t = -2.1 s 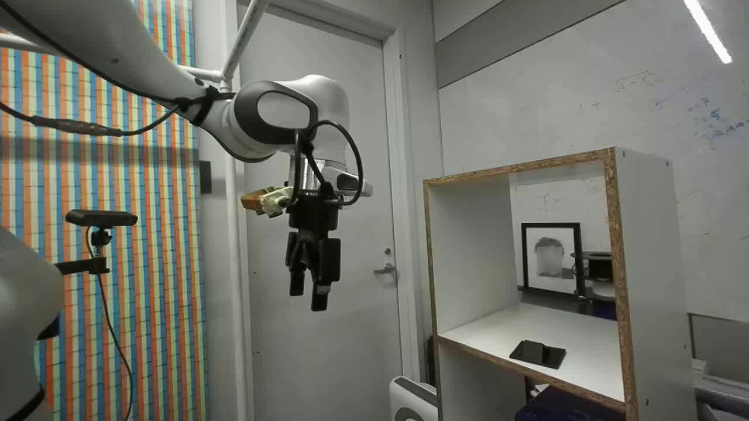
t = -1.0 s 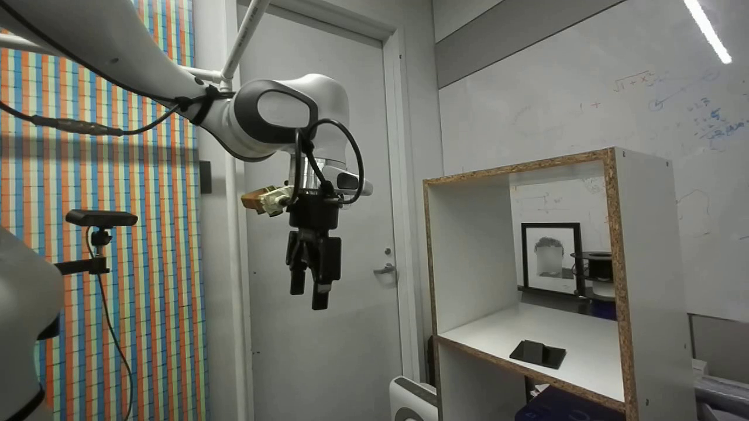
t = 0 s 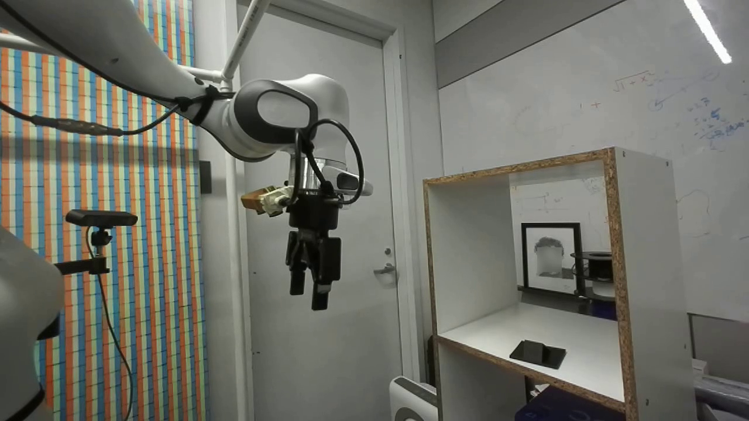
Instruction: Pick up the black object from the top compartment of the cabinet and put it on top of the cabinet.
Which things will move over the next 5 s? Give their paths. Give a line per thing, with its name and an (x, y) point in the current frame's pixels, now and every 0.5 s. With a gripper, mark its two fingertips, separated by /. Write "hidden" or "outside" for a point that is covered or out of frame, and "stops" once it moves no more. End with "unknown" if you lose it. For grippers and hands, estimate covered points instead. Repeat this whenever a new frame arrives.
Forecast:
black block with flat base: (537, 353) (537, 353) (537, 353) (537, 353) (537, 353) (539, 354) (553, 355) (570, 354) stops
gripper: (321, 309)/(299, 296) (364, 302)/(330, 293) (440, 313)/(390, 305) (512, 337)/(452, 325) (545, 325)/(488, 314) (554, 351)/(499, 334) (572, 372)/(531, 357) (568, 367)/(549, 360) (599, 365)/(548, 345) (601, 371)/(553, 342) (606, 360)/(561, 332)

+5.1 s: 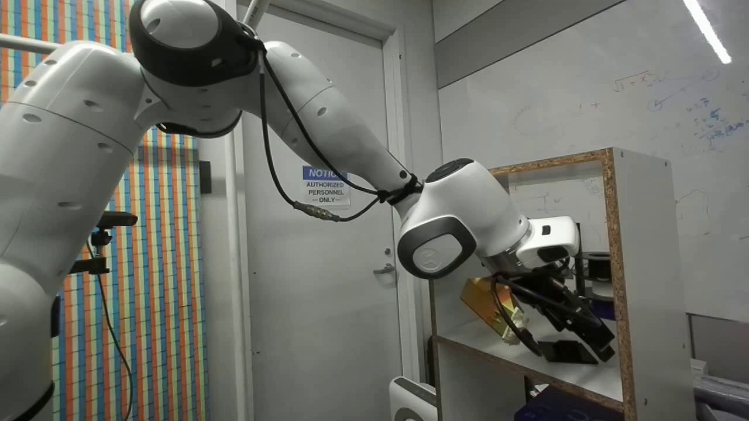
black block with flat base: (569, 353) (560, 350) (527, 343) (512, 339) stops
gripper: (607, 356)/(563, 329) (595, 352)/(562, 334) (551, 341)/(514, 320) (528, 342)/(491, 321) (519, 339)/(481, 320) (539, 344)/(495, 328) (546, 334)/(502, 321) (548, 338)/(505, 325) (539, 335)/(501, 323) (527, 332)/(513, 327) (529, 333)/(520, 329)

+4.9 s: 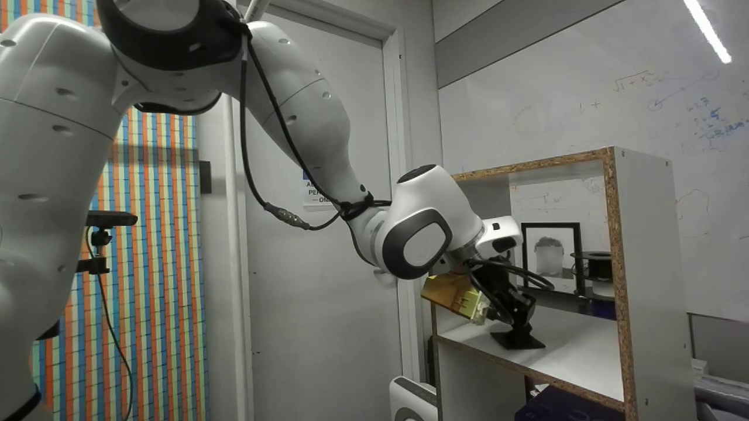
black block with flat base: (517, 339) (518, 340) (518, 340) (518, 340) (516, 339) (517, 339) (480, 348) (456, 305) (441, 197) (456, 127) (504, 122)
gripper: (527, 332)/(520, 330) (547, 330)/(517, 318) (543, 319)/(504, 304) (520, 333)/(485, 315) (513, 339)/(493, 328) (510, 338)/(498, 332) (473, 348)/(463, 341) (443, 322)/(433, 317) (427, 195)/(417, 197) (445, 109)/(435, 116) (502, 112)/(490, 118)

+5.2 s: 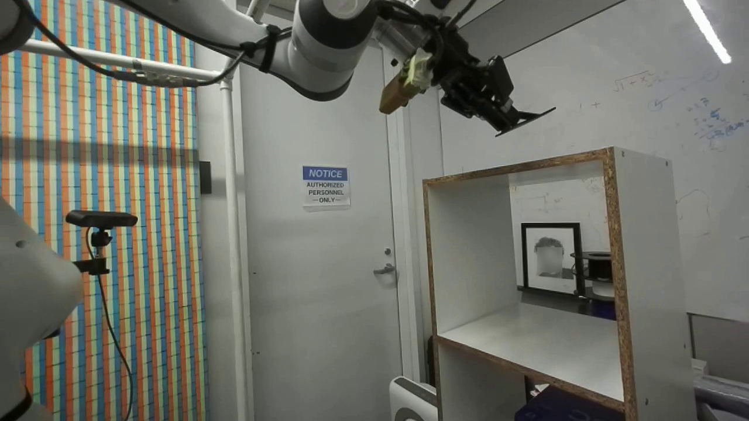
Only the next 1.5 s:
black block with flat base: (523, 119) (517, 145) (513, 164) (513, 164)
gripper: (518, 122)/(505, 126) (517, 156)/(495, 161) (477, 135)/(445, 147) (394, 211)/(363, 208)

